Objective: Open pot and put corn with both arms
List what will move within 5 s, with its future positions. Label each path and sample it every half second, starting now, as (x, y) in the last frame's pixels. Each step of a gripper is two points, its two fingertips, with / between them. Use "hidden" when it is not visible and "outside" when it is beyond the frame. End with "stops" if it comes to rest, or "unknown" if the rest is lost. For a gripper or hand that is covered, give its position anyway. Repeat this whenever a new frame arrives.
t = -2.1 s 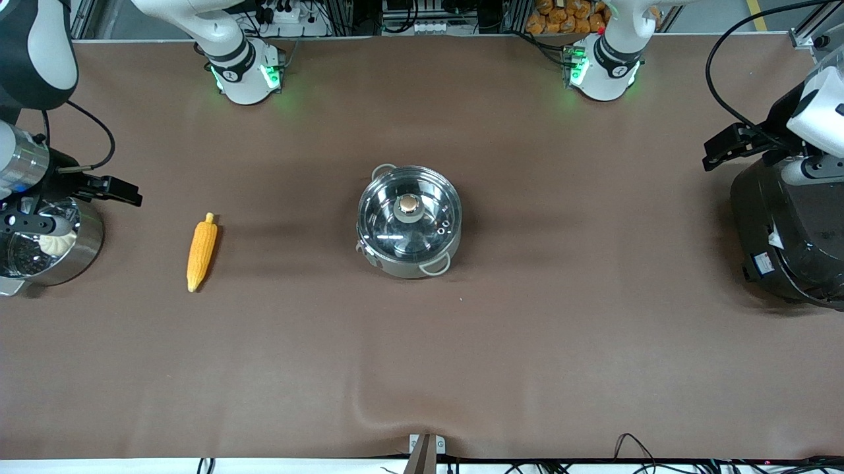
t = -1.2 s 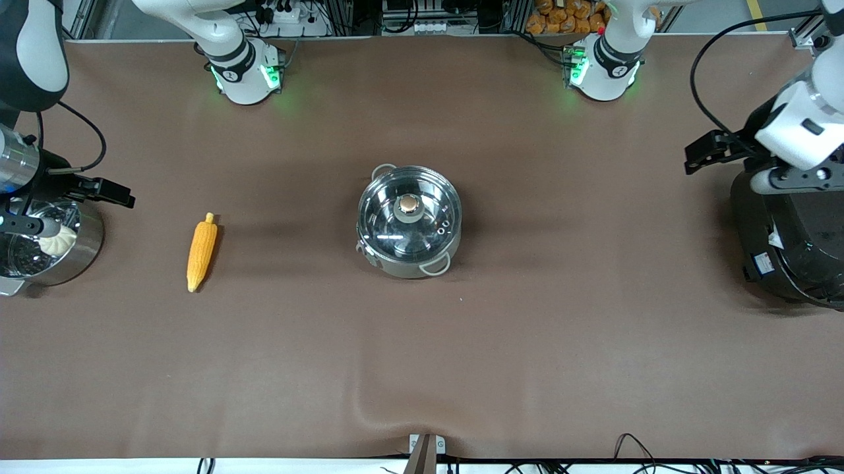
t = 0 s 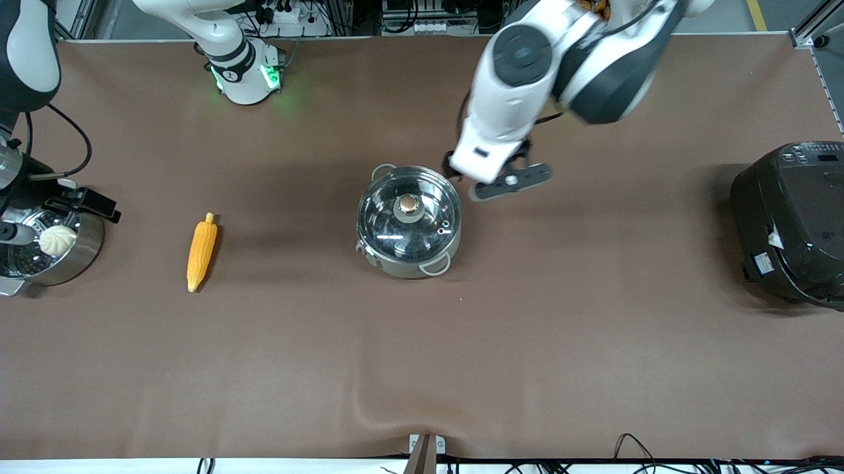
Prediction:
yellow corn cob: (202, 253) (202, 253) (202, 253) (202, 253) (202, 253) (202, 253) (203, 253) (199, 252) (199, 249) (235, 236) (325, 220)
round glass lid with knob: (409, 213) (409, 213) (409, 213) (409, 213) (409, 213) (409, 213) (409, 212) (432, 200) (508, 200) (602, 204) (631, 216)
robot's left gripper: (459, 177)/(503, 164) (407, 190)/(445, 176) (394, 205)/(431, 190) (388, 207)/(424, 194) (393, 210)/(424, 198) (398, 210)/(420, 202) (397, 210)/(417, 203) (412, 190)/(433, 181) (503, 195)/(527, 186) (600, 203)/(623, 195) (629, 216)/(649, 209)
robot's right gripper: (70, 212)/(116, 218) (85, 258)/(128, 261) (158, 272)/(195, 271) (165, 276)/(200, 274) (177, 267)/(211, 266) (182, 259)/(215, 258) (194, 249)/(218, 249) (198, 249)/(211, 249) (186, 250)/(199, 250) (236, 230)/(252, 232) (322, 216)/(337, 219)

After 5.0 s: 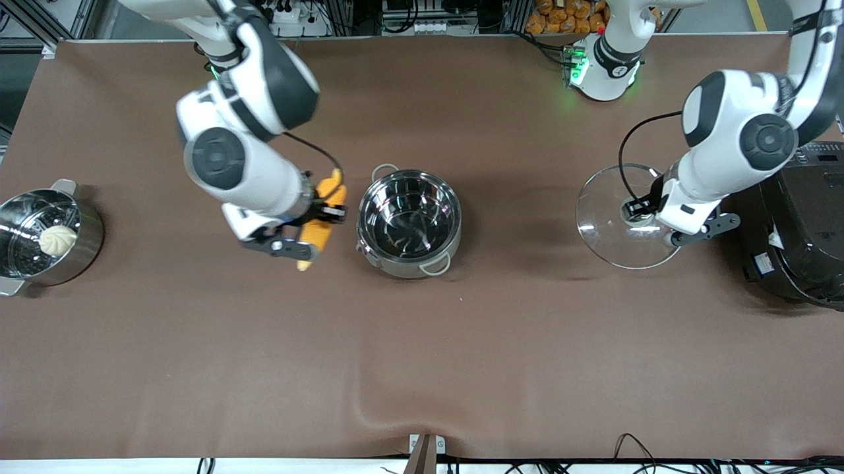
yellow corn cob: (320, 220) (393, 215) (404, 219) (408, 222) stops
round glass lid with knob: (632, 216) (616, 220) (610, 228) stops
robot's left gripper: (629, 216)/(649, 209) (612, 217)/(630, 211) (608, 228)/(624, 222) (606, 235)/(631, 226) (627, 237)/(662, 224) (656, 216)/(699, 208) (684, 188)/(734, 181) (702, 180)/(755, 174) (708, 178)/(762, 173) (713, 172)/(768, 167) (715, 173)/(770, 167)
robot's right gripper: (317, 216)/(332, 219) (391, 210)/(405, 213) (402, 214)/(416, 217) (393, 215)/(425, 221) (388, 218)/(426, 225) (285, 210)/(326, 225) (129, 160)/(178, 167) (5, 155)/(61, 157) (13, 155)/(68, 156) (26, 157)/(80, 157) (36, 155)/(89, 154)

